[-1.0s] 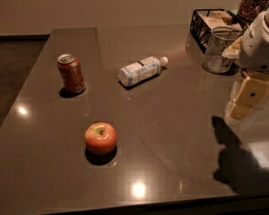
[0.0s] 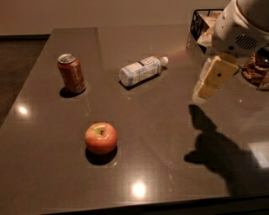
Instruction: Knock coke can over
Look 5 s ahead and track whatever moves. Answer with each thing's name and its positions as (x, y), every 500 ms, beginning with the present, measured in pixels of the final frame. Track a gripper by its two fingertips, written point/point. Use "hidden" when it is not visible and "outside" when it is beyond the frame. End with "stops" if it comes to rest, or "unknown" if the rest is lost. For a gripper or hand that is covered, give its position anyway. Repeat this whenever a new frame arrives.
red coke can: (71, 74) (71, 74) (71, 74) (71, 74) (71, 74) (71, 74) (71, 74) (70, 76) (74, 72) (87, 71) (98, 77)
robot gripper: (198, 101)/(199, 42) (157, 90)/(164, 37) (117, 88)/(129, 38) (87, 91)/(105, 43) (70, 90)/(87, 42) (58, 87)/(74, 42) (49, 84)/(66, 43) (54, 80)/(63, 58) (61, 74)/(69, 60) (74, 72)/(82, 58) (86, 80)/(92, 63)

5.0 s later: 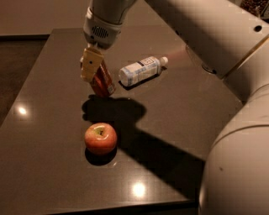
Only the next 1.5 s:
red coke can: (98, 77) (102, 82) (95, 85) (83, 87)
robot gripper: (86, 80)/(92, 63) (91, 88)/(96, 70) (91, 95)/(95, 74) (88, 101)/(91, 76)

